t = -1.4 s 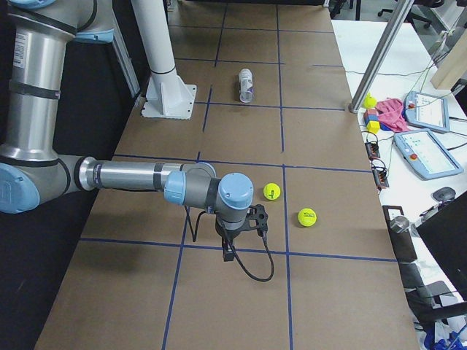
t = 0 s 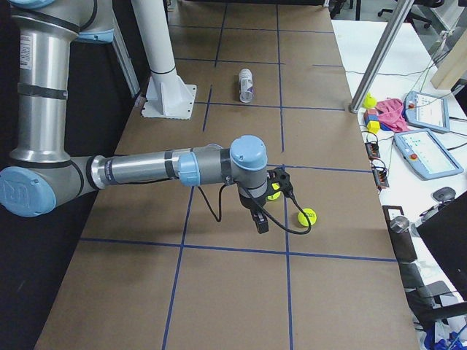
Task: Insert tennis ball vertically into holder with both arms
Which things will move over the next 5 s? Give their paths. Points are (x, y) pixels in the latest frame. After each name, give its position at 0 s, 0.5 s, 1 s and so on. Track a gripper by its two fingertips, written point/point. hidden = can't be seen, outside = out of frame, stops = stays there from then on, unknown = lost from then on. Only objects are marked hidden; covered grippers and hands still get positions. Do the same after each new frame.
robot's left gripper: outside outside (286, 9)/(274, 13) (285, 27)/(270, 30) (274, 44)/(259, 47) (262, 56)/(246, 59) (258, 66)/(242, 69) (256, 77)/(240, 81) (254, 84)/(239, 87) (255, 88)/(240, 92) (253, 91)/(238, 94)

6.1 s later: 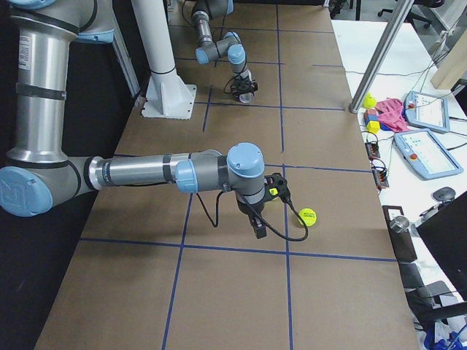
clear tennis ball can: (245, 87) (249, 79) (252, 78) (259, 81) (266, 85) (268, 86) (268, 87) (266, 86) (263, 87) stops
robot's left gripper: (252, 97)/(240, 99) (255, 88)/(242, 92) (264, 76)/(249, 83) (266, 69)/(250, 75) (272, 64)/(257, 70) (273, 65)/(259, 71) (273, 68)/(260, 73) (272, 70)/(259, 75) (272, 72)/(259, 77) (269, 71)/(257, 75) (267, 72)/(255, 77)

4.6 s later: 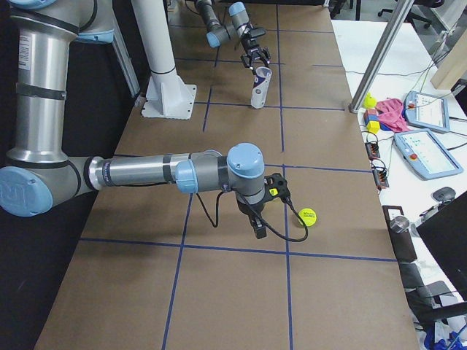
robot's left gripper: (268, 71)/(256, 75) (267, 72)/(255, 77) (268, 74)/(255, 78) (268, 73)/(254, 78) (265, 76)/(250, 80) (263, 79)/(248, 83) (263, 79)/(248, 84) (265, 79)/(251, 84) (265, 82)/(251, 87) stops

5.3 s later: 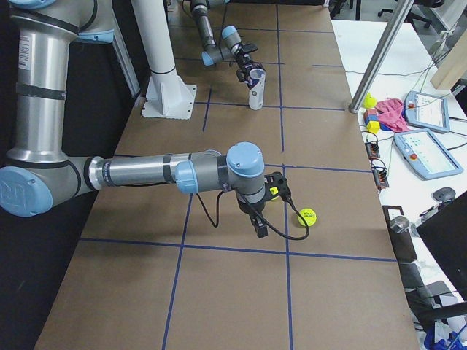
yellow tennis ball with logo: (271, 191) (271, 191) (271, 191) (271, 191) (271, 191) (271, 191) (271, 189) (271, 186) (273, 153) (269, 109) (266, 84)
robot's right gripper: (251, 210)/(261, 234) (251, 210)/(261, 234) (255, 192)/(266, 214) (268, 170)/(278, 189) (275, 170)/(285, 187) (272, 177)/(283, 192) (267, 182)/(277, 198) (268, 183)/(275, 195) (270, 155)/(276, 166) (264, 98)/(268, 109) (259, 68)/(261, 79)

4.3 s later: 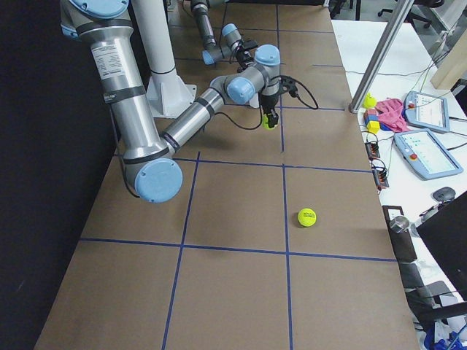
yellow tennis ball with logo: (270, 121) (268, 96) (265, 72) (264, 54) (265, 55) (265, 57) (263, 59) (259, 76) (254, 101) stops
robot's right gripper: (268, 124)/(273, 135) (261, 81)/(264, 92) (258, 59)/(260, 69) (263, 49)/(265, 59) (265, 49)/(266, 58) (264, 53)/(266, 62) (262, 55)/(264, 64) (261, 54)/(263, 65) (260, 52)/(262, 65) (266, 60)/(270, 73) (284, 83)/(292, 96)

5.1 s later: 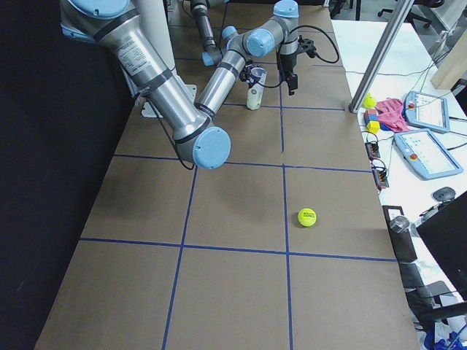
yellow tennis ball with text: (307, 217) (307, 217) (307, 217) (307, 217) (307, 217) (308, 210) (311, 197) (313, 184) (301, 151) (277, 101) (262, 69)
robot's right gripper: (288, 89)/(297, 102) (303, 125)/(316, 139) (313, 172)/(329, 187) (303, 195)/(319, 211) (300, 207)/(316, 223) (297, 211)/(312, 226) (299, 212)/(311, 224) (306, 188)/(316, 198) (299, 138)/(305, 148) (271, 89)/(275, 99) (254, 63)/(255, 72)

